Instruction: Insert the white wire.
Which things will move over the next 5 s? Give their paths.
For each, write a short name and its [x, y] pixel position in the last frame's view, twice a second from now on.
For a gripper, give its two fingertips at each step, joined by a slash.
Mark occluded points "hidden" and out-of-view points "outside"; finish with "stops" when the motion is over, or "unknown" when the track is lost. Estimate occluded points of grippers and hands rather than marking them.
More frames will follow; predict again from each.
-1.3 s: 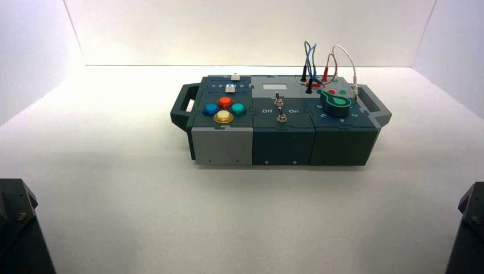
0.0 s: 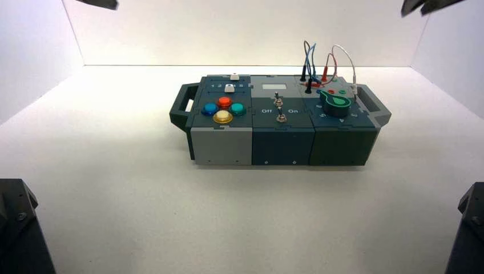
white wire with plug: [350, 68] [350, 68] [350, 68] [350, 68] [350, 68] [350, 68] [349, 63] [345, 55] [343, 55] [341, 59] [339, 61]
robot's left gripper: outside [143, 19]/[143, 19] [159, 16]/[159, 16] [186, 19]/[186, 19] [187, 24]/[188, 24] [192, 25]/[192, 25] [197, 13]/[197, 13] stops
robot's right gripper: [403, 1]/[450, 2] [383, 31]/[423, 27] [365, 57]/[401, 52] [354, 68]/[391, 62] [347, 74]/[382, 67] [350, 84]/[371, 80] [359, 80]/[359, 80] [354, 62]/[354, 62] [352, 62]/[352, 62] [348, 70]/[349, 70] [344, 75]/[344, 75]

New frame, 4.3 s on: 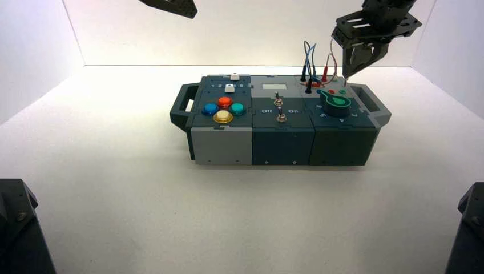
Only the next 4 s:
robot's right gripper: [350, 69]/[350, 69] [344, 74]/[344, 74] [347, 73]/[347, 72] [348, 75]/[348, 74] [348, 75]/[348, 75] [347, 75]/[347, 75] [346, 84]/[346, 84] [343, 85]/[348, 83] [340, 79]/[363, 72]

